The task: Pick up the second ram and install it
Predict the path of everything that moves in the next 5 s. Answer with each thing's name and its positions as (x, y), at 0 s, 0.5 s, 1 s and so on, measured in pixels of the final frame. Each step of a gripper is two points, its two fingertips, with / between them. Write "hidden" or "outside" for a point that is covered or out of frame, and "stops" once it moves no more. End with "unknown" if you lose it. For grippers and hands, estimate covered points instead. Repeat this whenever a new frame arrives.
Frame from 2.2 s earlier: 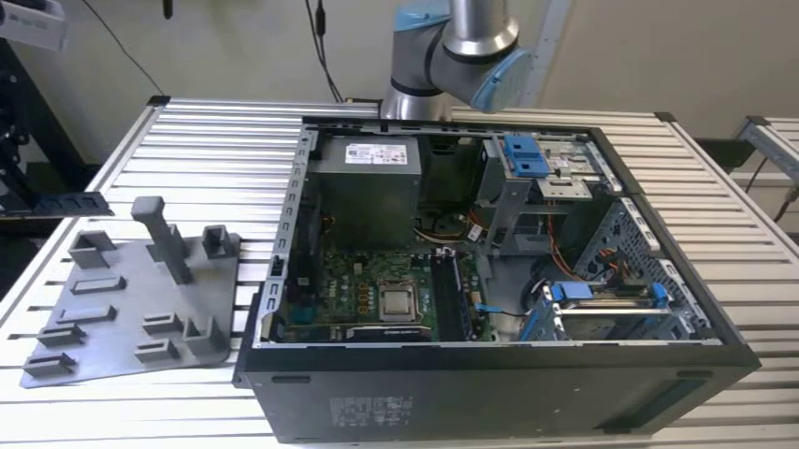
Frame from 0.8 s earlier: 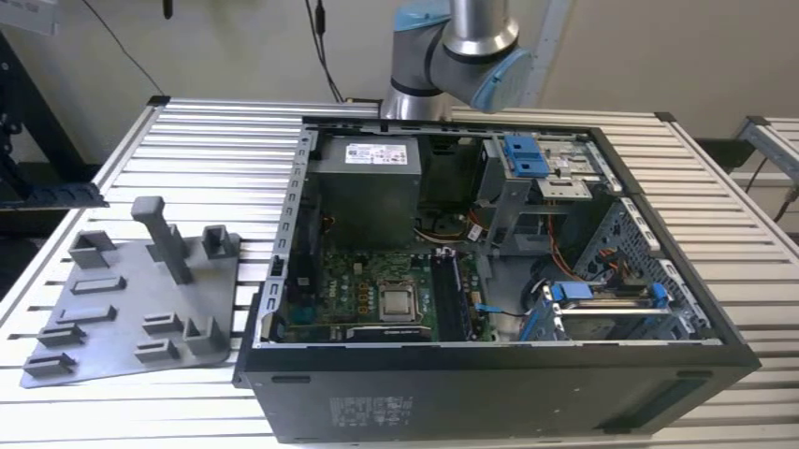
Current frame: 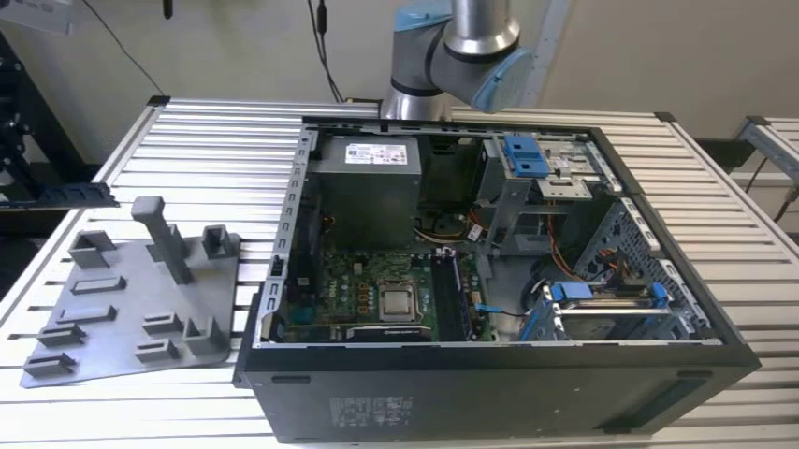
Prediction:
RAM stick: (29, 197) (44, 197) (59, 197) (74, 197) (91, 197) (113, 197) (131, 197) (151, 197) (171, 197) (191, 197) (210, 197)
gripper: (30, 198)/(28, 201) (47, 198)/(44, 201) (66, 197)/(64, 201) (80, 197)/(78, 201) (97, 197)/(95, 200) (115, 197)/(113, 200) (133, 196)/(131, 200) (151, 196)/(150, 200) (172, 196)/(170, 199) (191, 196)/(190, 199) (210, 196)/(209, 199)

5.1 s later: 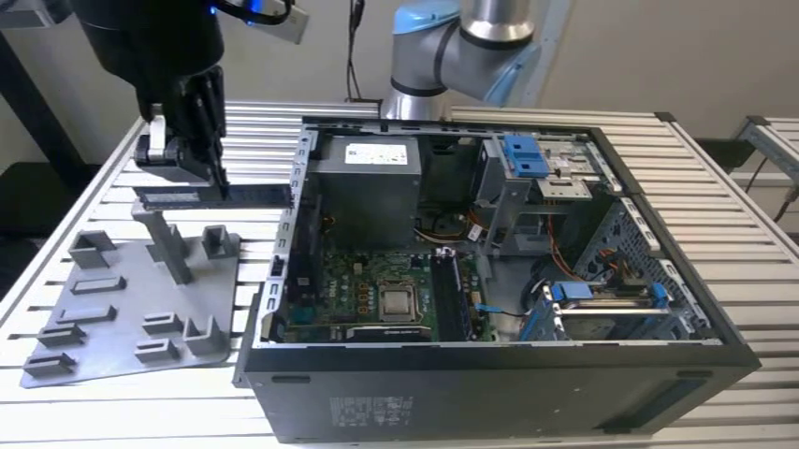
RAM stick: (213, 197) (232, 197) (251, 197) (268, 197) (286, 197) (304, 197) (322, 197) (339, 197) (357, 197) (375, 197) (396, 197)
gripper: (214, 195)/(213, 199) (235, 195)/(234, 199) (255, 195)/(254, 198) (274, 195)/(274, 198) (297, 194)/(297, 198) (311, 194)/(311, 198) (314, 194)/(314, 198) (325, 194)/(325, 197) (348, 194)/(348, 197) (373, 194)/(373, 197) (397, 193)/(397, 197)

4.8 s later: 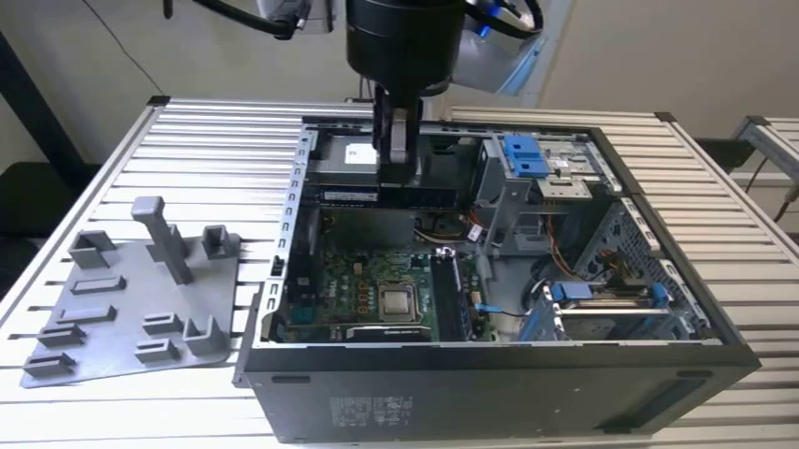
RAM stick: (386, 197) (412, 197) (437, 197) (462, 198) (483, 198) (487, 198) (487, 193) (484, 184) (481, 174) (479, 167) (478, 163)
gripper: (387, 193)/(387, 197) (412, 193)/(412, 196) (436, 193)/(437, 196) (460, 193)/(461, 196) (483, 192)/(484, 195) (487, 192)/(488, 195) (486, 189)/(487, 192) (483, 179)/(484, 181) (480, 169)/(481, 172) (477, 160)/(478, 162) (475, 154)/(476, 157)

